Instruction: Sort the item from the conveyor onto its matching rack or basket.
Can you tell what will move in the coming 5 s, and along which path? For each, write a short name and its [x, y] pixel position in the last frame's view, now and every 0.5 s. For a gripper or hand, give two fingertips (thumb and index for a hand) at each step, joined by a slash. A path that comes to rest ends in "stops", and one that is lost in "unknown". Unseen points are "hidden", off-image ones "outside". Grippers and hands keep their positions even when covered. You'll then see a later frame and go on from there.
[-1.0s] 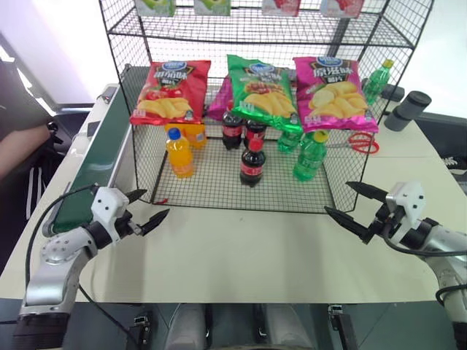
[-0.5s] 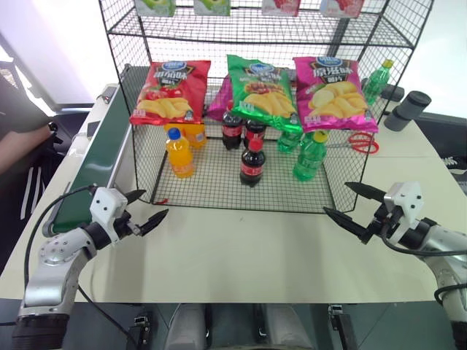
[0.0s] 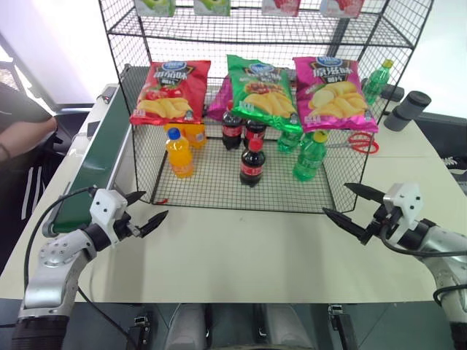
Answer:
cola bottle with red cap: [252, 163] [252, 163] [252, 163] [244, 172] [106, 124] [97, 47] [110, 57] [123, 68] [112, 82] [101, 102] [89, 124]
left gripper: [146, 192]/[169, 210] [145, 191]/[168, 210] [144, 191]/[167, 210] [144, 191]/[167, 209] [142, 189]/[166, 207] [129, 187]/[154, 200] [94, 183]/[124, 188] [58, 180]/[93, 176] [62, 175]/[99, 172] stops
right gripper: [344, 184]/[322, 209] [341, 183]/[320, 207] [337, 181]/[316, 205] [336, 182]/[314, 206] [335, 182]/[314, 206] [329, 179]/[308, 203] [317, 177]/[297, 202] [306, 176]/[286, 201] [286, 179]/[268, 206] [257, 184]/[242, 217] [247, 187]/[232, 223]
human hand: outside [38, 163]/[64, 151] [243, 180]/[270, 166] [238, 176]/[247, 172] [63, 81]/[83, 77] [68, 18]/[84, 18] [45, 15]/[68, 18] [23, 12]/[53, 19] outside outside outside

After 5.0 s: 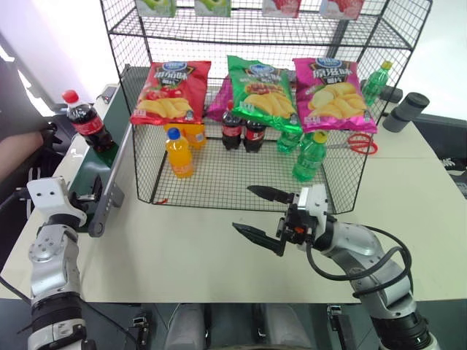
cola bottle with red cap: [89, 124] [74, 156] [65, 176] [149, 175] [215, 185] [237, 192] [252, 185] [249, 164] stops
left gripper: [62, 176]/[98, 174] [60, 174]/[96, 171] [58, 176]/[90, 172] [141, 177]/[170, 187] [207, 187]/[230, 207] [232, 188]/[247, 216] [225, 185]/[239, 213] [180, 182]/[204, 201] [180, 181]/[205, 200] [179, 174]/[203, 193] [162, 174]/[185, 192]
right gripper: [247, 187]/[232, 223] [244, 191]/[230, 226] [242, 193]/[228, 227] [245, 186]/[233, 220] [246, 181]/[232, 212] [252, 182]/[236, 208] [258, 173]/[238, 193] [260, 158]/[235, 166] [262, 155]/[237, 163] [278, 155]/[254, 171] [325, 175]/[301, 196]

